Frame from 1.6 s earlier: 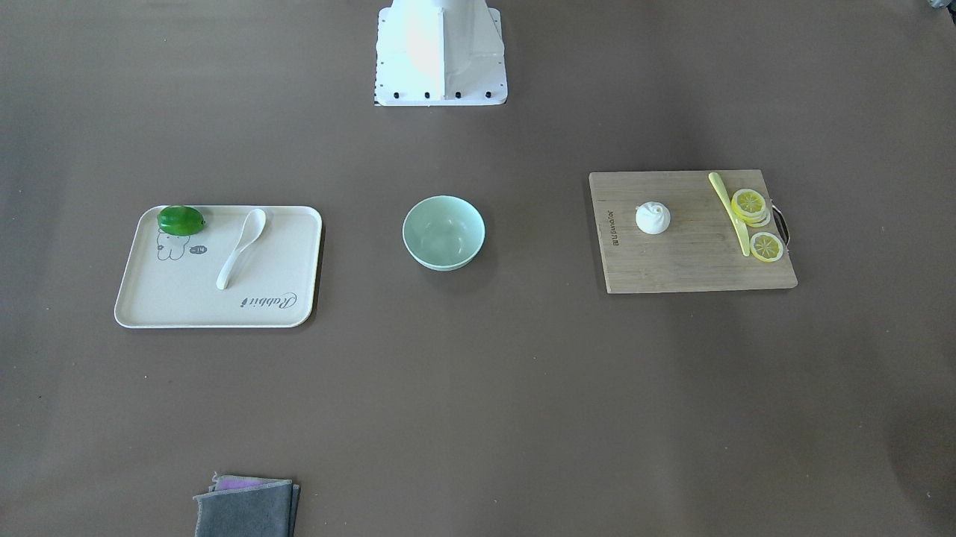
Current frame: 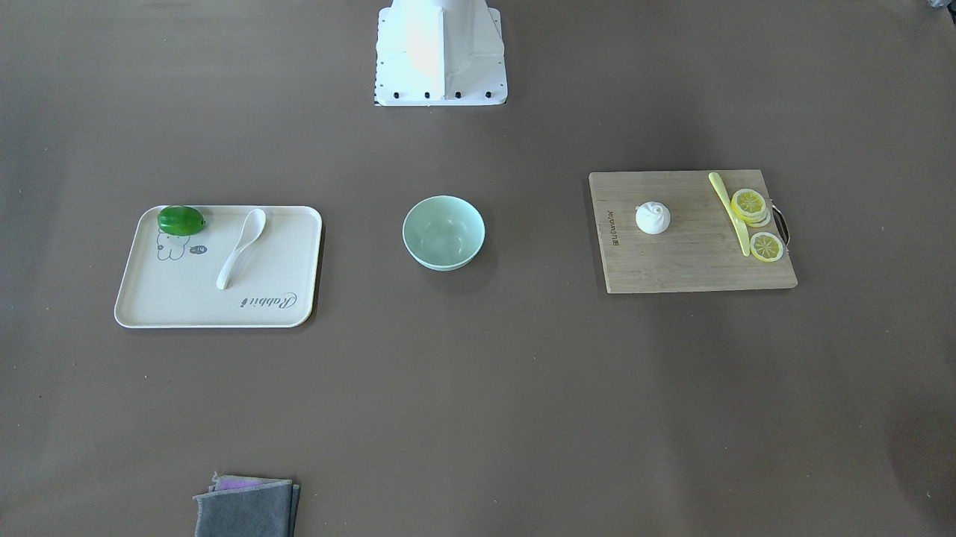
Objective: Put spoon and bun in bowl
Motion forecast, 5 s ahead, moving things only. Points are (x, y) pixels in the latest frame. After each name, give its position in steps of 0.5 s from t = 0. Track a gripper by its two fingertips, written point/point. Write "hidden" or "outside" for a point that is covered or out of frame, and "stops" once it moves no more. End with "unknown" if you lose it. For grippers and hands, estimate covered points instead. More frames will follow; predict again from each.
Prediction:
white spoon: (242, 246) (242, 246) (242, 246) (242, 246) (243, 246) (243, 246) (252, 246) (286, 242) (356, 230) (399, 229) (431, 230)
robot's left gripper: outside outside outside/(931, 210) (938, 241)/(882, 230) (926, 246)/(869, 235) (925, 245)/(868, 234) (904, 248)/(848, 241) (790, 262)/(739, 264) (688, 237)/(645, 240) (659, 226)/(626, 228) (659, 224)/(652, 224)
robot's right gripper: outside outside (65, 268)/(6, 276) (200, 247)/(150, 251) (262, 250)/(220, 250) (257, 258)/(232, 256) (251, 256)/(242, 256) (294, 255)/(284, 254) (361, 243)/(352, 242) (414, 242)/(405, 241) (437, 241)/(427, 239)

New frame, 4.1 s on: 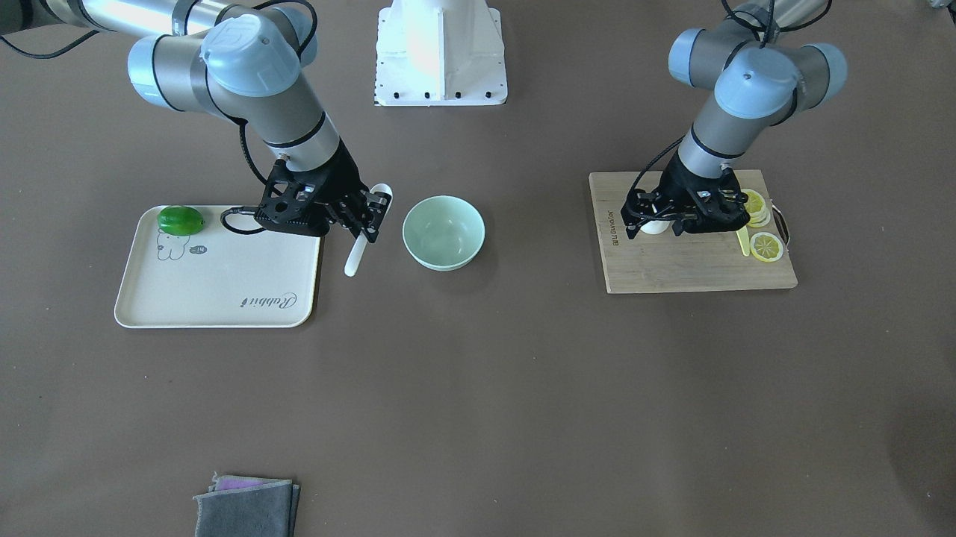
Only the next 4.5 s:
white spoon: (369, 228) (405, 229) (431, 230) (434, 230) (436, 234) (437, 241) (438, 247) stops
white bun: (653, 218) (652, 217) (649, 215) (641, 211) (597, 212) (531, 217) (464, 223) (432, 225) stops
robot's left gripper: (677, 233)/(634, 236) (658, 226)/(631, 227) (658, 224)/(657, 224) (657, 218)/(656, 218) (603, 218)/(603, 218) (521, 212)/(520, 212) (455, 212)/(442, 212) (549, 232)/(492, 228) (806, 265)/(743, 252) outside/(929, 227)
robot's right gripper: (372, 240)/(362, 239) (422, 243)/(412, 242) (437, 240)/(427, 239) (439, 240)/(430, 238) (444, 240)/(429, 238) (382, 220)/(330, 217) (284, 226)/(229, 226) (248, 236)/(192, 235) (109, 249)/(46, 252) outside

